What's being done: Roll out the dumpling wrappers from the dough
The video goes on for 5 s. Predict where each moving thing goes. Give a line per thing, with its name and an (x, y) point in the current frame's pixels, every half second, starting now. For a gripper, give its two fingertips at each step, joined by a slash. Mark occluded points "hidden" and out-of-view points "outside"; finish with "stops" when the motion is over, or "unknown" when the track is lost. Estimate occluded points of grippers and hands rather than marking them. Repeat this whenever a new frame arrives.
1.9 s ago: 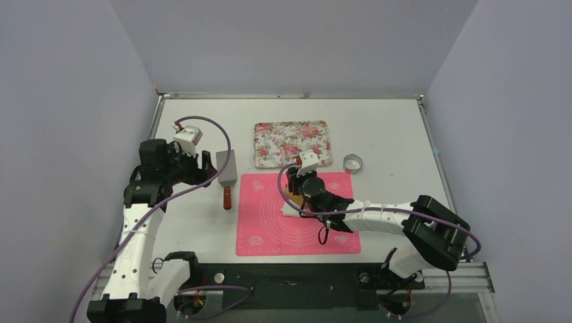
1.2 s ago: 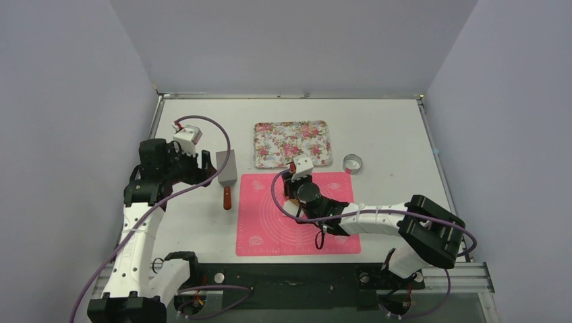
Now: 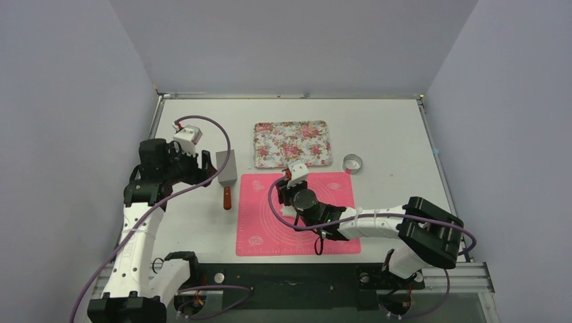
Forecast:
wooden dough roller: (289, 195) (287, 197) (285, 199) (283, 208) (279, 225) (275, 241) (280, 221) (283, 198) stops
right gripper: (282, 188)/(291, 187) (279, 193)/(289, 192) (277, 196)/(288, 195) (274, 203)/(285, 201) (270, 214)/(280, 212) (266, 224)/(276, 222) (274, 207)/(285, 207) (279, 184)/(289, 185) (279, 185)/(290, 186) stops

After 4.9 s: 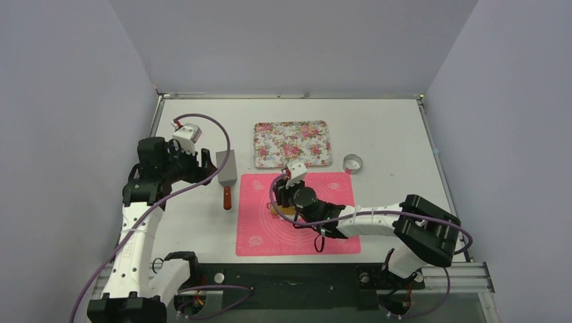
wooden dough roller: (284, 201) (287, 204) (290, 207) (290, 205) (287, 200) (288, 202) (291, 210) (293, 225) (290, 202) (290, 213) (286, 204)
right gripper: (279, 189)/(290, 189) (281, 192)/(292, 191) (284, 194)/(294, 193) (283, 191)/(294, 189) (281, 184)/(291, 183) (283, 187)/(294, 186) (285, 195)/(296, 193) (284, 206)/(295, 203) (284, 185)/(294, 184) (281, 193)/(292, 190) (279, 185)/(289, 183)

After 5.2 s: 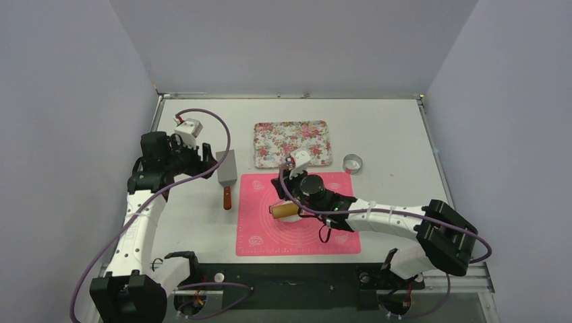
wooden dough roller: (284, 200) (286, 202) (287, 211) (285, 199) (285, 192) (285, 198) (286, 199) (285, 194) (285, 188) (285, 189) (286, 199)

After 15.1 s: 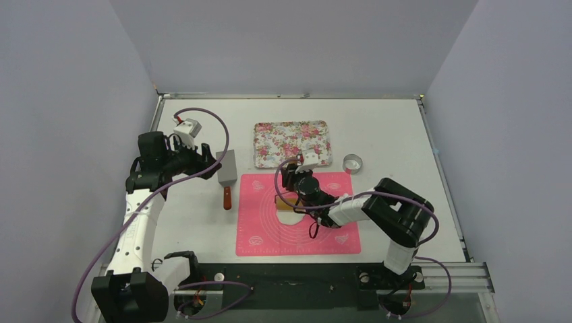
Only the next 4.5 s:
wooden dough roller: (290, 193) (290, 198) (290, 198) (291, 200) (291, 196) (290, 198) (290, 211) (293, 211) (294, 198) (297, 205)
right gripper: (287, 175)/(298, 175) (285, 178)/(296, 178) (286, 179)/(297, 179) (288, 182)/(298, 183) (288, 178)/(299, 179) (287, 181)/(298, 181) (284, 193)/(295, 192) (285, 193)/(296, 192) (286, 178)/(297, 178) (291, 185)/(302, 185)

